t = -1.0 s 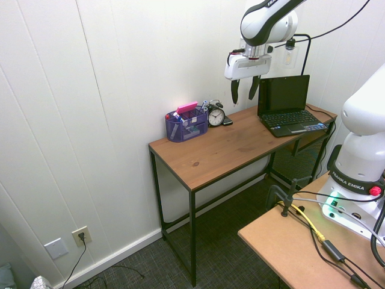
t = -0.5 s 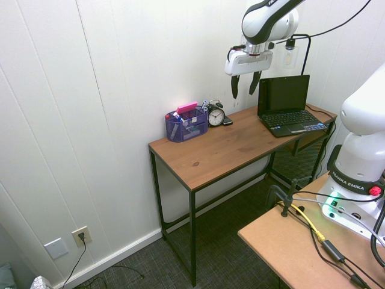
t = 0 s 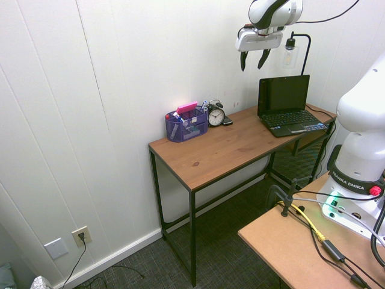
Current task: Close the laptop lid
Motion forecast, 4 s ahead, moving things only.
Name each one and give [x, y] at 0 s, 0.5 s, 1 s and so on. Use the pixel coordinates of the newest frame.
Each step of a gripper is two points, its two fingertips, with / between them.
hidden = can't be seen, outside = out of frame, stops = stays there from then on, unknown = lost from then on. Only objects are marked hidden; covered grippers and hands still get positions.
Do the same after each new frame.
black laptop: [289, 107] [289, 107] [289, 107] [289, 107] [289, 107] [289, 107] [290, 108] [292, 112] [292, 116]
robot gripper: [243, 71]/[259, 69] [255, 62]/[270, 61] [268, 68]/[283, 69] [273, 77]/[283, 78] [278, 80]/[283, 80] [281, 82]/[283, 82] [286, 89]/[288, 89] [292, 96]/[294, 96] [295, 100]/[297, 100]

